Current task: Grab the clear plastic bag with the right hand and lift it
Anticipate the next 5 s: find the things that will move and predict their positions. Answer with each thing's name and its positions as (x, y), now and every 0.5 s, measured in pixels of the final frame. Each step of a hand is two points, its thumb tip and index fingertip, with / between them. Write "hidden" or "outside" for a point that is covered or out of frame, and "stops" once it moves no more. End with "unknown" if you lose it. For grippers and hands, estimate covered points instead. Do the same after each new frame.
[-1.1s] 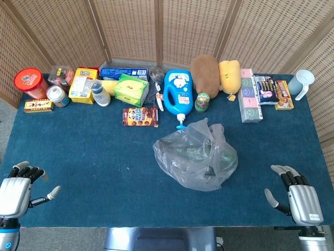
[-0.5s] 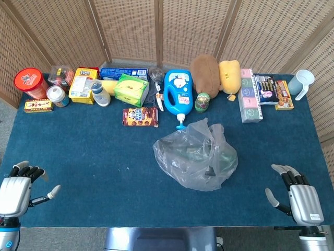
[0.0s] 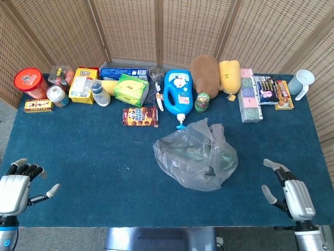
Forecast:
left robot hand: (59, 185)/(46, 178) (58, 184)/(44, 177) (59, 181)/(45, 175) (59, 180)/(45, 174) (58, 180)/(44, 174) (57, 179)/(43, 173) (56, 178)/(43, 172) (56, 179)/(43, 173) stops
right robot hand: (263, 186)/(264, 163) (257, 169)/(245, 152) (248, 163)/(235, 150) (235, 159)/(223, 149) (223, 155)/(211, 146) (214, 150)/(197, 145) (214, 141)/(189, 141) (203, 132)/(184, 131) (211, 121)/(184, 122) (212, 115)/(183, 122) (217, 109)/(210, 116)

